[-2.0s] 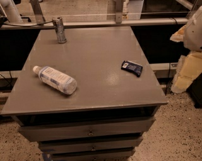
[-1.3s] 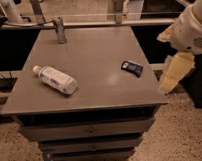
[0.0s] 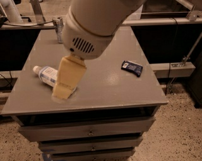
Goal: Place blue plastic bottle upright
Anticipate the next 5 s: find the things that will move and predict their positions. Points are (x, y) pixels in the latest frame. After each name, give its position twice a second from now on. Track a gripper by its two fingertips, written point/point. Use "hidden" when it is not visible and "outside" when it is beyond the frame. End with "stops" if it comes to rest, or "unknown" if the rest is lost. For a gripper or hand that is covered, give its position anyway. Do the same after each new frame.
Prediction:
clear plastic bottle with blue label: (56, 80) (56, 80) (56, 80) (56, 80) (56, 80) (56, 80) (55, 80) (56, 76) (58, 73) (58, 69) (63, 63)
robot gripper: (58, 100)/(65, 38) (54, 100)/(61, 35) (48, 94)/(61, 39) (42, 87)/(63, 45) (42, 83)/(69, 47) (41, 81)/(73, 50) (40, 83)/(72, 54) (43, 81)/(65, 60) (47, 78)/(60, 63) (48, 74)/(61, 59) (52, 66)/(65, 52)

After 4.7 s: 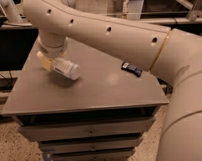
clear plastic bottle with blue label: (59, 66) (65, 61) (63, 49) (57, 34) (54, 29) (53, 28) (48, 29) (43, 32) (41, 38) (41, 48) (41, 52)
robot gripper: (49, 70)/(63, 56) (54, 64)/(65, 50) (52, 51)/(63, 38) (46, 35)/(58, 24) (43, 29)/(56, 18) (41, 28)/(56, 17) (36, 28)/(53, 18) (31, 30)/(49, 21) (29, 36)/(46, 27) (28, 46)/(46, 37) (29, 50)/(46, 41)

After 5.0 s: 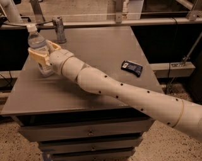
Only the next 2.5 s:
robot gripper: (29, 50)/(46, 41) (30, 52)/(48, 42) (29, 58)/(55, 43) (26, 65)/(63, 43) (27, 69)/(69, 45) (44, 78)/(83, 52)

